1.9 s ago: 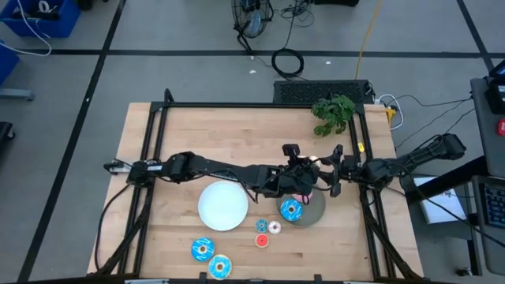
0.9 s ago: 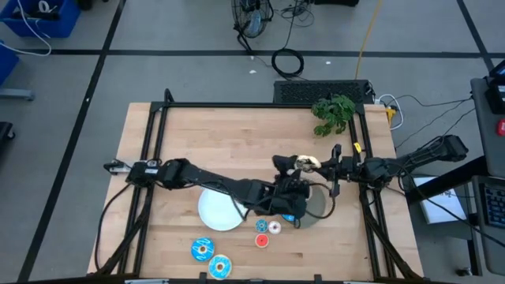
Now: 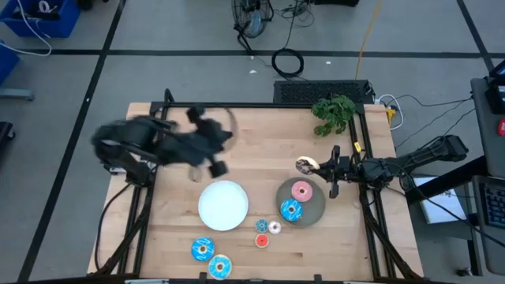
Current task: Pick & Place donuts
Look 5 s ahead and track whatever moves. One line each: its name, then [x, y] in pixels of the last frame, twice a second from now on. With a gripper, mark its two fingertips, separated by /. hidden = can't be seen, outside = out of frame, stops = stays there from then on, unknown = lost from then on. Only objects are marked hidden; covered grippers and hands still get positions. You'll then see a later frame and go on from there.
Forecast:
chocolate striped donut: [308, 165] [308, 166] [308, 167] [309, 171] [312, 191] [315, 211] [315, 213] [315, 215] [317, 215] stops
robot's left gripper: [231, 133]/[231, 133] [221, 160]/[221, 160] [212, 160]/[212, 161] [210, 147]/[210, 148] stops
robot's right gripper: [310, 167]/[310, 166] [310, 167]/[310, 167] [311, 166]/[311, 166] [315, 175]/[315, 174] [317, 197]/[317, 197] [317, 210]/[317, 210] [316, 213]/[316, 213] [316, 215]/[317, 214] [319, 218]/[321, 216] [322, 217]/[324, 215] [323, 216]/[327, 214]

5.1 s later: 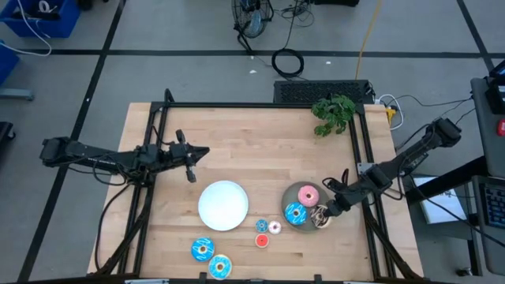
robot's left gripper: [210, 148]/[211, 149] [210, 147]/[211, 149] [210, 148]/[211, 149] [210, 146]/[210, 148] [210, 146]/[210, 148] [210, 146]/[210, 148] [209, 143]/[210, 145] [209, 143]/[210, 144] [211, 149]/[212, 151] [210, 157]/[210, 158] [212, 215]/[212, 215]
robot's right gripper: [323, 216]/[327, 214] [324, 212]/[328, 209] [326, 206]/[329, 203] [327, 175]/[330, 169] [333, 150]/[334, 149] [329, 158]/[329, 158] [320, 166]/[320, 166] stops

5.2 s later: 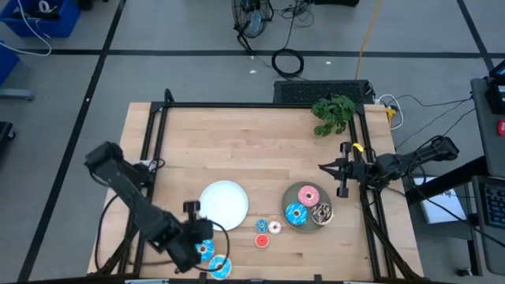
blue striped donut: [203, 249] [203, 249] [203, 249] [203, 249] [203, 249] [203, 249] hidden [204, 235] [224, 205] [223, 196] [216, 185]
robot's left gripper: [209, 230]/[209, 230] [205, 244]/[206, 258] [202, 253]/[203, 268] [205, 252]/[205, 268] [203, 250]/[203, 265] [202, 248]/[202, 262] [200, 254]/[200, 256] [203, 242]/[203, 243] [223, 207]/[223, 208] [220, 203]/[220, 204] [218, 187]/[218, 187]

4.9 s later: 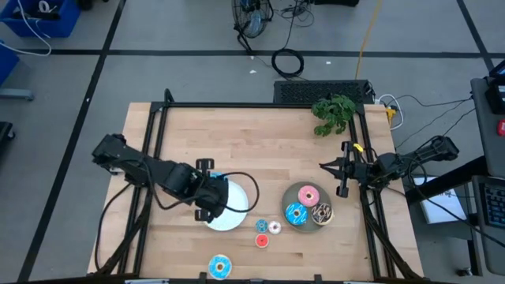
blue striped donut: [215, 185] [223, 186] [228, 185] hidden hidden hidden hidden hidden [228, 192] stops
robot's left gripper: [216, 187]/[216, 188] [229, 187]/[229, 188] [232, 190]/[232, 191] [230, 194]/[230, 195] [229, 195]/[229, 197] [229, 194]/[229, 200] [229, 191]/[229, 202] [239, 190]/[237, 200] [203, 161]/[203, 161] [198, 162]/[198, 162] [186, 160]/[186, 160]

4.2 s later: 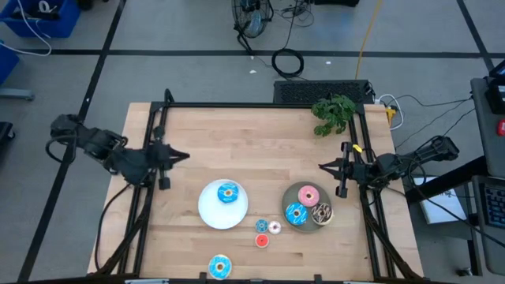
robot's left gripper: [191, 156]/[192, 156] [196, 164]/[196, 164] [192, 163]/[192, 163] [199, 165]/[199, 165] [203, 167]/[203, 168] [202, 158]/[203, 159] [202, 158]/[202, 158] [201, 155]/[202, 157] stops
robot's right gripper: [320, 165]/[320, 165] [319, 166]/[319, 166] [319, 166]/[319, 166] [319, 166]/[319, 166] [318, 163]/[318, 163] [268, 180]/[268, 180] [214, 228]/[214, 228] [210, 252]/[208, 245] [217, 267]/[214, 254] [221, 267]/[218, 255] [223, 264]/[221, 256]

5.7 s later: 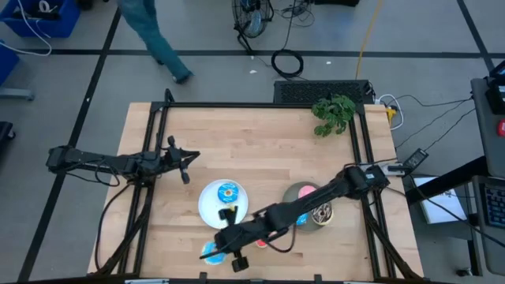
blue striped donut: [228, 192] [228, 192] [228, 192] [228, 192] [228, 192] [228, 192] [228, 192] [228, 192] [227, 189] [225, 185] [224, 182]
light blue sprinkled donut: [214, 252] [232, 218] [232, 216] [229, 203] [230, 205] [230, 207] [228, 208] [227, 211] [229, 211] [230, 209] [230, 205]
robot's left gripper: [200, 152]/[201, 154] [201, 154]/[202, 156] [201, 155]/[202, 156] [201, 154]/[202, 156] [201, 154]/[202, 156] [201, 154]/[202, 156] [201, 154]/[202, 156] [201, 154]/[202, 156] [201, 154]/[202, 156] [201, 154]/[202, 156] [203, 162]/[203, 164]
robot's right gripper: [215, 244]/[215, 244] [235, 207]/[235, 207] [236, 216]/[236, 216] [230, 189]/[230, 189] [233, 199]/[233, 199] [230, 202]/[230, 202] [233, 205]/[233, 205] [228, 208]/[228, 207] [234, 214]/[234, 214] [231, 204]/[231, 204] [232, 200]/[232, 200]

